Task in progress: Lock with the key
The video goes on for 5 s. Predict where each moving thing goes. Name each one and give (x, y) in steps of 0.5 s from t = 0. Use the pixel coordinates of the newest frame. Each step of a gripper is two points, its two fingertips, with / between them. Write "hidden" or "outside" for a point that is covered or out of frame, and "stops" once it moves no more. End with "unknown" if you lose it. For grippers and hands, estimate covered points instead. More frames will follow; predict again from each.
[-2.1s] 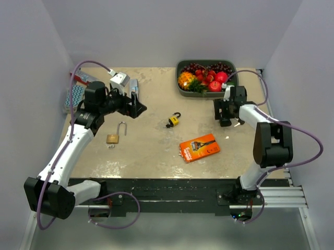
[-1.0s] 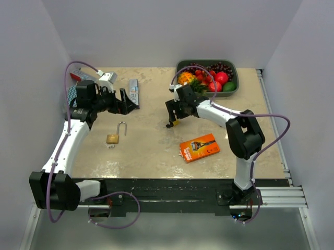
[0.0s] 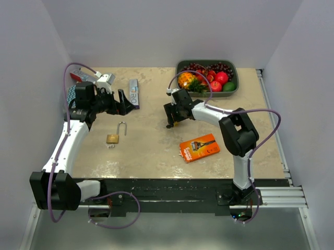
yellow padlock: (174, 120) (174, 121) (171, 121) (163, 135) (164, 139) (164, 141) (164, 145) (160, 149) (158, 147) (156, 137) (159, 126)
small silver keys: (166, 127) (170, 130) (175, 134) hidden hidden hidden hidden hidden hidden hidden (169, 130)
robot's left gripper: (121, 104)/(135, 107) (122, 106)/(135, 110) (132, 113)/(140, 117) (152, 124)/(155, 130) (157, 135)/(158, 137) (156, 136)/(157, 139) (153, 132)/(151, 146) (156, 138)/(154, 147) (156, 148)/(156, 149) (150, 131)/(150, 132) (153, 123)/(153, 124)
robot's right gripper: (169, 122)/(179, 118) (173, 125)/(178, 121) (172, 127)/(173, 119) (169, 146)/(166, 137) (168, 147)/(164, 139) (167, 148)/(163, 140) (169, 152)/(164, 144) (166, 155)/(160, 147) (166, 156)/(160, 149) (169, 144)/(167, 121) (164, 138)/(165, 119)

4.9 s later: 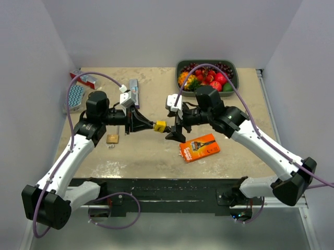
yellow padlock: (158, 126) (161, 125) (161, 127) (162, 127) (163, 129) (162, 130) (162, 131) (162, 134) (162, 134) (160, 132) (160, 131)
robot's left gripper: (153, 124)/(153, 125) (156, 123)/(156, 124) (156, 122)/(156, 127) (154, 125)/(154, 129) (153, 125)/(153, 127) (153, 126)/(153, 128) (156, 128)/(156, 130) (159, 134)/(160, 135) (157, 132)/(157, 133) (157, 132)/(157, 135) (156, 130)/(157, 132)
robot's right gripper: (166, 137)/(168, 116) (161, 132)/(161, 121) (161, 132)/(161, 126) (163, 133)/(163, 127) (164, 135)/(164, 129) (163, 135)/(163, 129) (163, 136)/(163, 131) (163, 141)/(163, 136) (162, 141)/(162, 136) (160, 138)/(160, 133) (160, 138)/(159, 132)

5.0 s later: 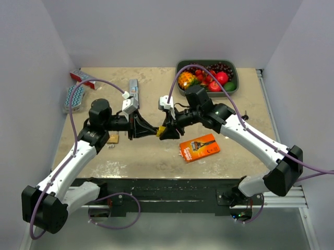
yellow padlock: (160, 131) (158, 125) (158, 126) (158, 128) (156, 122) (151, 114) (148, 114) (147, 117) (149, 121) (153, 130) (155, 135)
small silver keys: hidden (166, 128) (167, 131) (167, 131) (166, 126) (188, 122) (201, 115) (203, 120) (205, 122) hidden (205, 122)
robot's left gripper: (157, 130)/(157, 132) (153, 124)/(153, 125) (153, 126)/(153, 127) (153, 126)/(153, 127) (151, 120)/(151, 121) (144, 110)/(144, 111) (143, 113)/(143, 113) (142, 116)/(142, 117) (144, 119)/(144, 119) (148, 128)/(148, 129) (151, 132)/(150, 133)
robot's right gripper: (159, 138)/(159, 132) (166, 132)/(167, 121) (168, 130)/(168, 124) (166, 130)/(166, 130) (170, 126)/(170, 126) (190, 126)/(190, 126) (202, 116)/(202, 116) (203, 119)/(203, 119) (194, 112)/(206, 109) (178, 137)/(179, 114) (170, 154)/(165, 130)

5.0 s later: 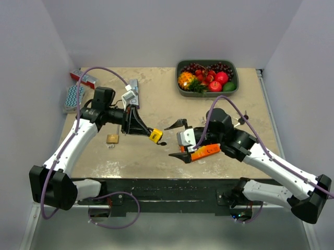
yellow padlock: (155, 135) (155, 136) (155, 136) (155, 137) (155, 140) (154, 145) (153, 140) (155, 128) (154, 126) hidden hidden
robot's left gripper: (151, 132)/(150, 133) (151, 133)/(150, 134) (151, 134)/(151, 135) (151, 135)/(151, 135) (152, 137)/(151, 137) (152, 142)/(152, 142) (150, 138)/(150, 138) (150, 125)/(151, 126) (152, 124)/(153, 124) (152, 124)/(153, 124) (116, 102)/(130, 101)
robot's right gripper: (169, 153)/(165, 130) (165, 148)/(162, 128) (162, 143)/(160, 130) (161, 143)/(160, 133) (160, 144)/(159, 136) (159, 149)/(158, 143) (162, 150)/(162, 131) (165, 136)/(172, 119) (152, 132)/(157, 118) (152, 130)/(154, 121) (169, 116)/(175, 110)

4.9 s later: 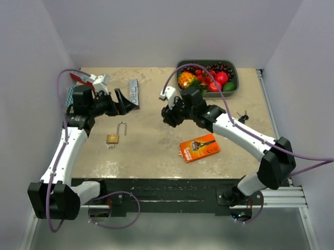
brass long-shackle padlock: (115, 134) (115, 134) (115, 134) (115, 134) (115, 134) (115, 134) (115, 134) (118, 129) (123, 119) (128, 110) (130, 107)
robot's left gripper: (123, 106)/(136, 105) (97, 97)/(114, 98) (98, 100)/(114, 102) (101, 109)/(117, 113) (96, 124)/(111, 128) (97, 134)/(114, 134) (102, 139)/(118, 138) (109, 139)/(119, 138) (113, 132)/(123, 130) (125, 116)/(132, 109) (129, 113)/(134, 104)
robot's right gripper: (165, 120)/(169, 113) (177, 118)/(184, 115) (185, 119)/(192, 117) (186, 117)/(196, 116) (183, 111)/(198, 108) (185, 101)/(202, 93) (183, 104)/(199, 94) (183, 106)/(199, 97) (173, 106)/(188, 99) (139, 111)/(153, 106) (128, 109)/(142, 106)

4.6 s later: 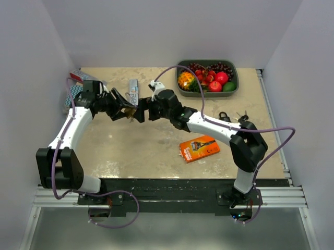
brass long-shackle padlock: (130, 108) (130, 106) (131, 104) (134, 102) (145, 105) (151, 112) (152, 117) (154, 122) (155, 125) (155, 129) (155, 133)
robot's left gripper: (127, 114)/(133, 107) (130, 112)/(135, 103) (130, 110)/(134, 101) (123, 113)/(130, 99) (115, 91)/(124, 99) (134, 110)/(135, 123) (139, 114)/(140, 121) (143, 123)/(143, 124) (147, 127)/(147, 128) (151, 130)/(151, 131) (150, 136)/(150, 137)
robot's right gripper: (134, 115)/(149, 111) (128, 108)/(140, 105) (129, 108)/(131, 108) (131, 110)/(133, 109) (147, 110)/(149, 108) (154, 123)/(155, 120) (155, 128)/(156, 125) (157, 127)/(157, 123) (158, 129)/(158, 125) (158, 132)/(158, 128) (157, 140)/(158, 136)

